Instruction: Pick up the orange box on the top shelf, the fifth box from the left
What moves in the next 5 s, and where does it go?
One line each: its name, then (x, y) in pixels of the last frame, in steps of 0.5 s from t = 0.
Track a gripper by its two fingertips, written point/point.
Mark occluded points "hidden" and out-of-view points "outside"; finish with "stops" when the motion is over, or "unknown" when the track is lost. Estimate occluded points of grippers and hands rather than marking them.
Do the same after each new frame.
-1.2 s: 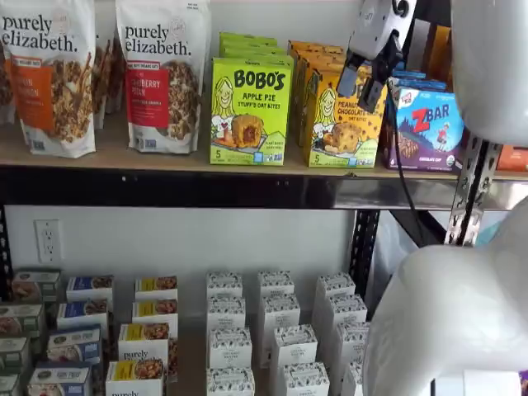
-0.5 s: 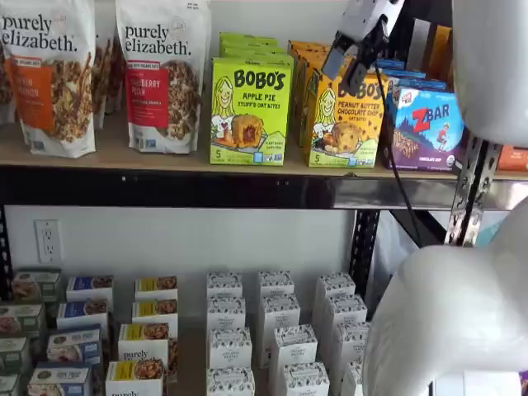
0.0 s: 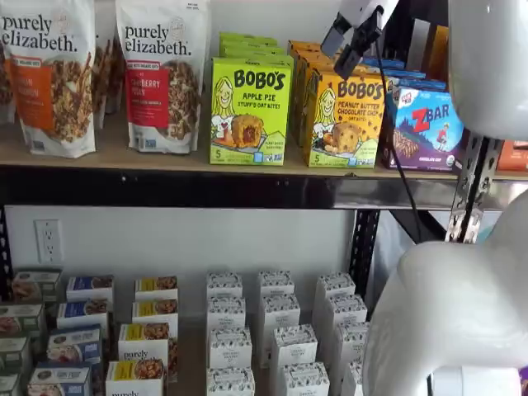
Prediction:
robot gripper: (327, 54)/(341, 77) (328, 49)/(338, 78) (328, 62)/(342, 88) (330, 70)/(343, 97) (331, 74)/(344, 102) (332, 78)/(345, 107) (333, 83)/(344, 112) (336, 91)/(342, 112) (335, 93)/(341, 112) stops

